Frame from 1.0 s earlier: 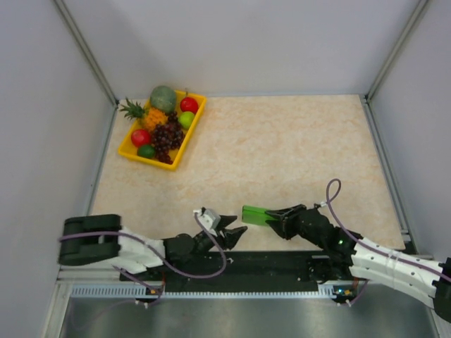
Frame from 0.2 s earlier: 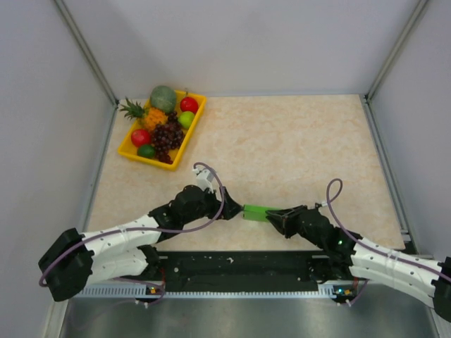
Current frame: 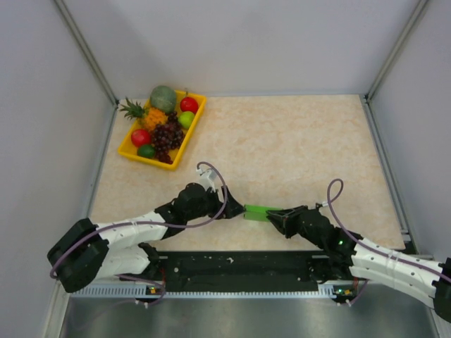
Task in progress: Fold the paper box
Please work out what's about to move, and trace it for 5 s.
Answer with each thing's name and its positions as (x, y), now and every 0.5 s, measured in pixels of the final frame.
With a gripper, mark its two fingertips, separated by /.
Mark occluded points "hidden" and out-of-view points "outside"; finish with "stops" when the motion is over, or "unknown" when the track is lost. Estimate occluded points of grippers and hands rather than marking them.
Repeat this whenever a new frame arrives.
green paper box: (263, 214) (263, 214) (264, 212) (265, 212) (266, 213) (264, 216) (260, 220) (252, 221) (223, 202) (209, 193) (207, 193)
robot's left gripper: (232, 209)/(245, 209) (237, 209)/(247, 207) (246, 206)/(247, 206) (247, 204)/(248, 204) (247, 204)/(248, 203) (240, 214)/(242, 214) (222, 221)/(232, 223) (215, 195)/(224, 197) (184, 185)/(200, 187) (207, 178)/(224, 184) (210, 179)/(224, 191)
robot's right gripper: (268, 213)/(268, 216) (268, 213)/(268, 215) (268, 212)/(268, 214) (275, 209)/(281, 221) (273, 220)/(287, 223) (271, 213)/(287, 213) (270, 230)/(284, 236) (257, 225)/(268, 229) (209, 183)/(220, 179) (263, 169)/(276, 171) (269, 185)/(282, 184)

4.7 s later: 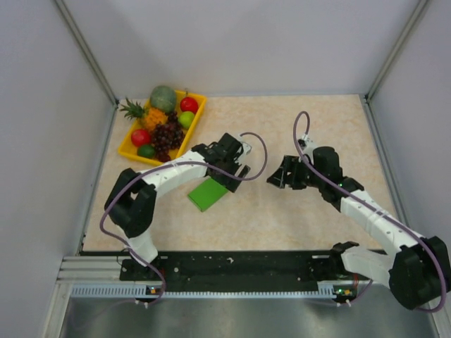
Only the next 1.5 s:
green paper box: (209, 193) (205, 193) (188, 195) (167, 196)
robot's left gripper: (217, 178)/(234, 189) (206, 180)/(219, 191) (186, 185)/(199, 191) (165, 188)/(179, 190)

